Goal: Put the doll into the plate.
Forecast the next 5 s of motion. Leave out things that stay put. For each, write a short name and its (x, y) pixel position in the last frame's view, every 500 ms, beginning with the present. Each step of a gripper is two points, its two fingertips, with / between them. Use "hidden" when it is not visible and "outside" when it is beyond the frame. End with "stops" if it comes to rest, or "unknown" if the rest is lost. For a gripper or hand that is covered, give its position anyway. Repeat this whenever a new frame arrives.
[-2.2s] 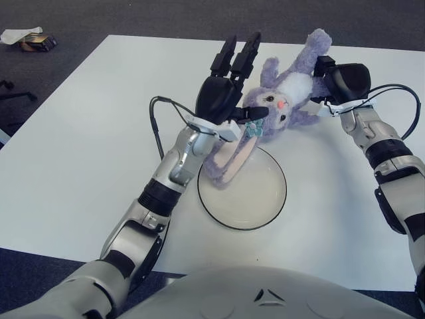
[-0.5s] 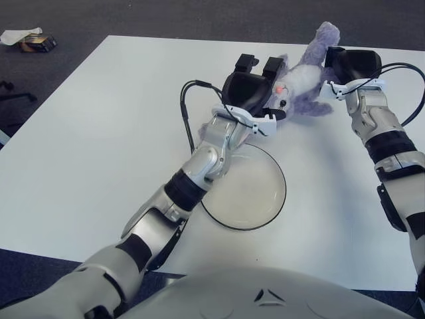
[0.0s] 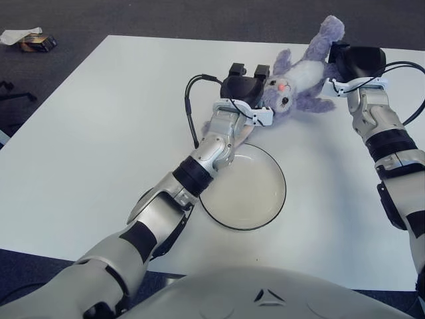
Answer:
left gripper: (272, 114)/(267, 69) (267, 112)/(262, 73) (270, 113)/(262, 70) (292, 116)/(285, 69) (304, 115)/(298, 66) (302, 118)/(295, 70) (298, 123)/(288, 74) (289, 128)/(279, 75) (280, 130)/(270, 78) (278, 131)/(268, 78) (278, 129)/(268, 74)
right gripper: (327, 85)/(329, 62) (328, 84)/(331, 62) (330, 82)/(333, 59) (330, 83)/(333, 60) (330, 87)/(333, 64) (331, 88)/(335, 65) (331, 89)/(336, 66) (329, 91)/(333, 68) (330, 92)/(336, 69) (327, 93)/(334, 71) (324, 93)/(331, 73)

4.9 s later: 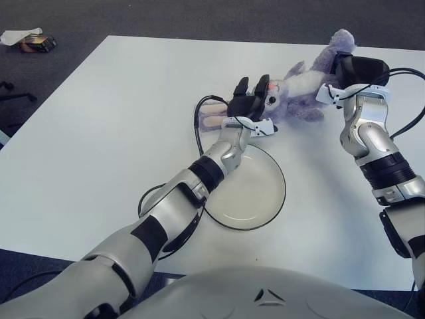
purple plush rabbit doll: (290, 92) (289, 93) (288, 93) (289, 94) (290, 94) (292, 94) (294, 95) (294, 97) (294, 99) (295, 101) (296, 104)
left gripper: (278, 129)/(268, 75) (280, 128)/(271, 70) (281, 126)/(274, 64) (280, 123)/(274, 61) (277, 121)/(269, 61) (271, 118)/(259, 63) (268, 119)/(256, 70) (269, 124)/(260, 78) (274, 127)/(268, 82) (278, 126)/(275, 82) (278, 126)/(279, 82)
right gripper: (324, 93)/(331, 72) (322, 94)/(329, 73) (321, 96)/(328, 74) (321, 98)/(327, 76) (320, 100)/(327, 78) (318, 104)/(326, 80) (316, 104)/(325, 81) (315, 106)/(323, 82) (314, 108)/(321, 84) (313, 110)/(319, 87) (315, 114)/(317, 91)

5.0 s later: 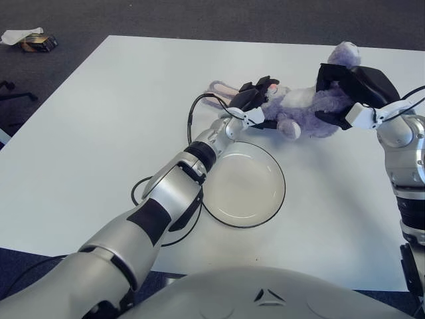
purple plush rabbit doll: (296, 104) (297, 109) (297, 111) (297, 113) (298, 115) (297, 115) (295, 109) (286, 96) (282, 89) (278, 82) (276, 83)
left gripper: (278, 126)/(279, 82) (279, 127)/(282, 84) (277, 127)/(281, 88) (276, 128)/(280, 92) (274, 128)/(280, 95) (271, 126)/(277, 94) (267, 118)/(270, 87) (258, 104)/(259, 72) (255, 99)/(256, 67) (252, 94)/(252, 62) (248, 95)/(251, 62)
right gripper: (315, 114)/(317, 91) (319, 121)/(319, 98) (321, 122)/(320, 101) (322, 122)/(321, 103) (325, 121)/(324, 107) (330, 119)/(330, 110) (334, 115)/(337, 109) (350, 108)/(364, 103) (354, 107)/(381, 91) (359, 106)/(398, 79) (358, 109)/(401, 77)

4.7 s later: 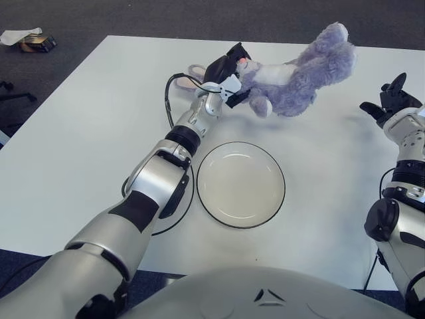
purple plush rabbit doll: (277, 80) (276, 86) (270, 99) (261, 115) (252, 132) (246, 149) (244, 161) (243, 171) (248, 180) (258, 181) (262, 180)
white plate with dark rim: (241, 185) (241, 185) (241, 185) (241, 185) (241, 185) (241, 185) (241, 185) (241, 186) (241, 195) (242, 199) (243, 200)
left gripper: (251, 92)/(251, 60) (246, 96)/(251, 64) (236, 105)/(247, 73) (223, 116)/(241, 85) (215, 127)/(237, 96) (210, 137)/(235, 108) (209, 146)/(237, 120) (209, 155)/(239, 130) (210, 161)/(244, 136) (215, 165)/(250, 137) (218, 167)/(256, 133)
right gripper: (361, 106)/(404, 74) (356, 111)/(398, 80) (353, 113)/(393, 82) (349, 112)/(388, 80) (345, 110)/(382, 79) (343, 110)/(380, 78) (341, 110)/(377, 77) stops

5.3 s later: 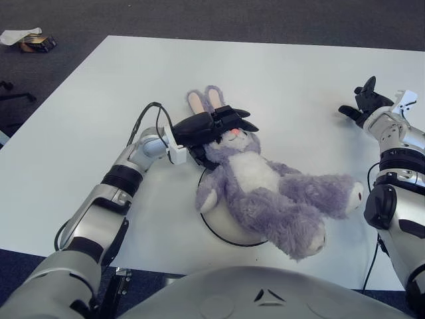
purple plush rabbit doll: (262, 181) (261, 181) (262, 178) (262, 178) (258, 177) (264, 175) (264, 175) (262, 174) (263, 174) (266, 172) (267, 172)
left gripper: (218, 167)/(258, 130) (218, 166)/(260, 126) (208, 154)/(253, 116) (191, 149)/(249, 119) (157, 131)/(223, 109) (142, 122)/(209, 104) (170, 105)/(215, 86) (190, 98)/(201, 79) (187, 100)/(180, 81) (179, 105)/(174, 89) (176, 106)/(172, 92)
right gripper: (339, 110)/(374, 77) (339, 109)/(375, 76) (339, 109)/(375, 76) (338, 109)/(374, 76) (339, 109)/(375, 77) (338, 110)/(373, 77) (330, 109)/(364, 77) (319, 111)/(347, 80) (313, 114)/(335, 84) (312, 117)/(329, 90) (312, 119)/(326, 95)

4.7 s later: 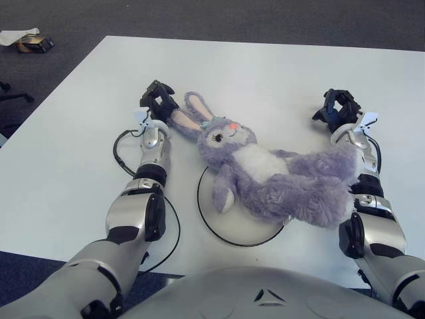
left gripper: (179, 108)/(174, 92) (174, 106)/(170, 91) (169, 104)/(166, 90) (168, 103)/(167, 92) (172, 106)/(174, 97) (177, 109)/(179, 102) (182, 111)/(183, 104) (186, 114)/(187, 106) (190, 115)/(191, 108) (191, 115)/(193, 108) (191, 111)/(194, 105)
right gripper: (313, 118)/(327, 93) (312, 119)/(325, 96) (312, 120)/(323, 100) (312, 121)/(320, 103) (314, 122)/(321, 107) (317, 123)/(324, 109) (317, 128)/(327, 111) (318, 134)/(329, 113) (318, 137)/(331, 114) stops

